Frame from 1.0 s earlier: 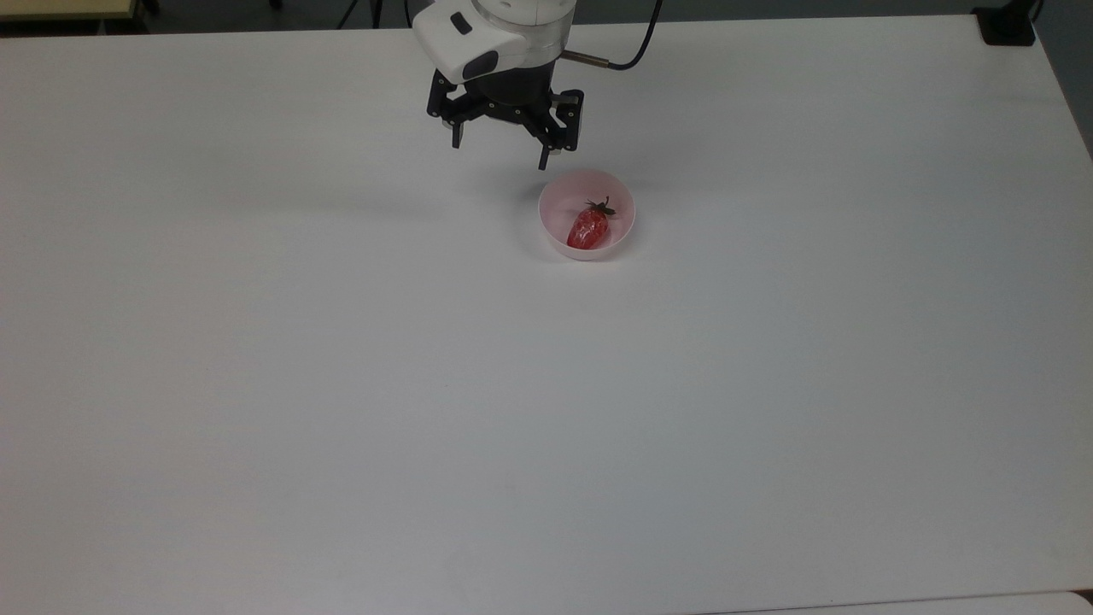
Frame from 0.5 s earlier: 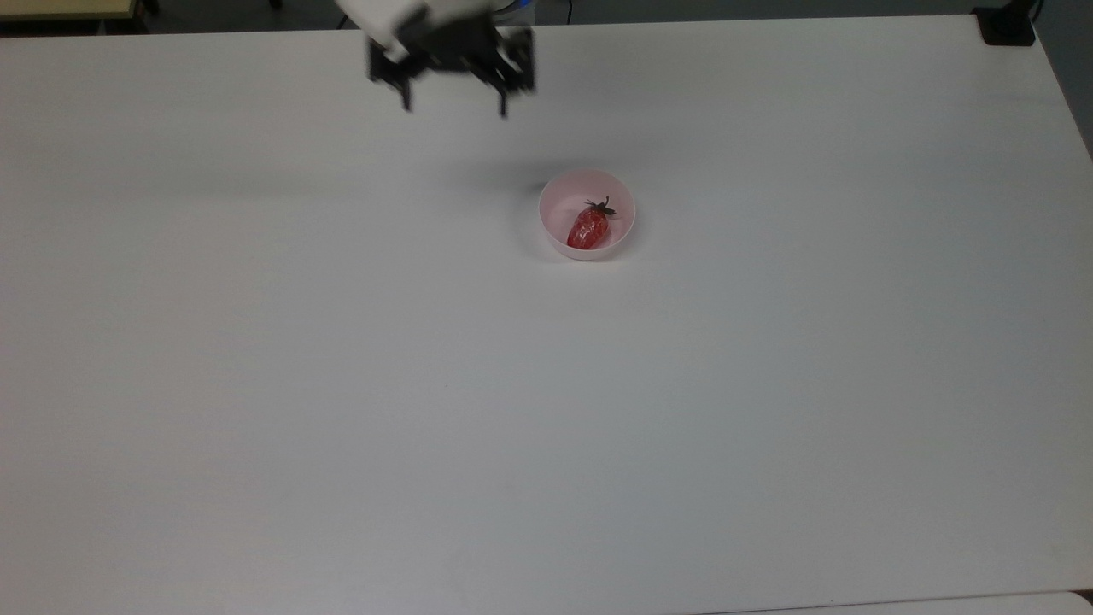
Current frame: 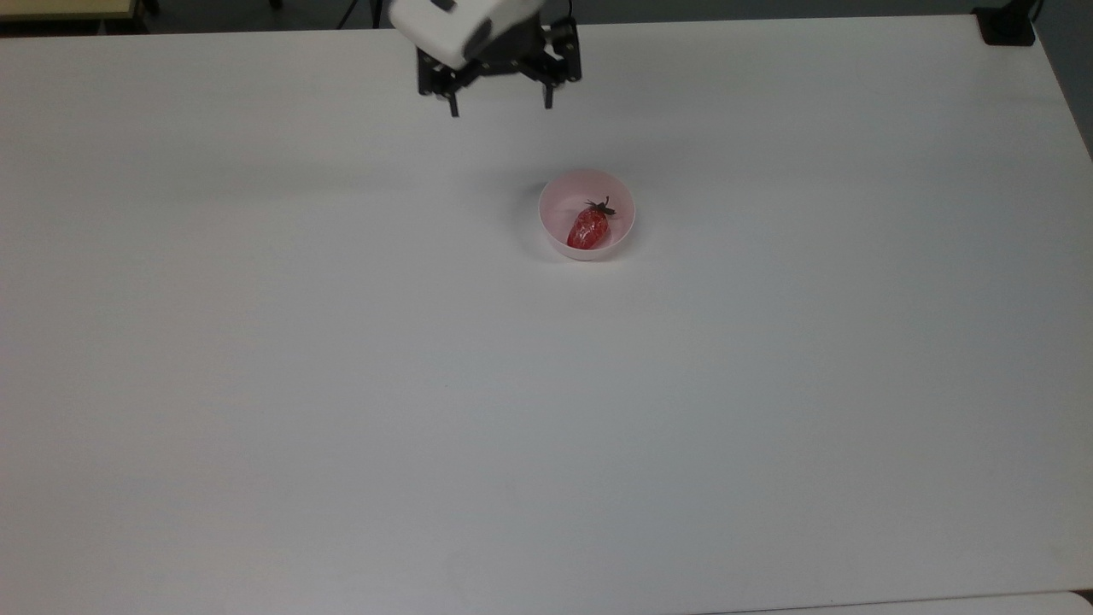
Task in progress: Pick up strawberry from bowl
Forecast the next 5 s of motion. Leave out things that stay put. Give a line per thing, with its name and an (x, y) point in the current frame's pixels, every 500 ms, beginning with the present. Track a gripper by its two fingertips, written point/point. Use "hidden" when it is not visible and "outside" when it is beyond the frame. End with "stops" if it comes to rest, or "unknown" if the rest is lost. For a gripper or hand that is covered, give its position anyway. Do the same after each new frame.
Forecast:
red strawberry: (591, 226) (591, 226) (591, 226) (591, 226) (594, 225) (593, 222) (592, 210) (480, 203) (344, 221) (348, 237) (352, 237)
gripper: (458, 111)/(543, 104) (492, 128)/(572, 118) (551, 188)/(612, 177) (556, 214)/(610, 206) (565, 231)/(615, 224) (574, 231)/(606, 227) (575, 219)/(609, 215) (468, 210)/(506, 209) (319, 224)/(357, 227) (311, 229)/(373, 234) (308, 85)/(398, 96)

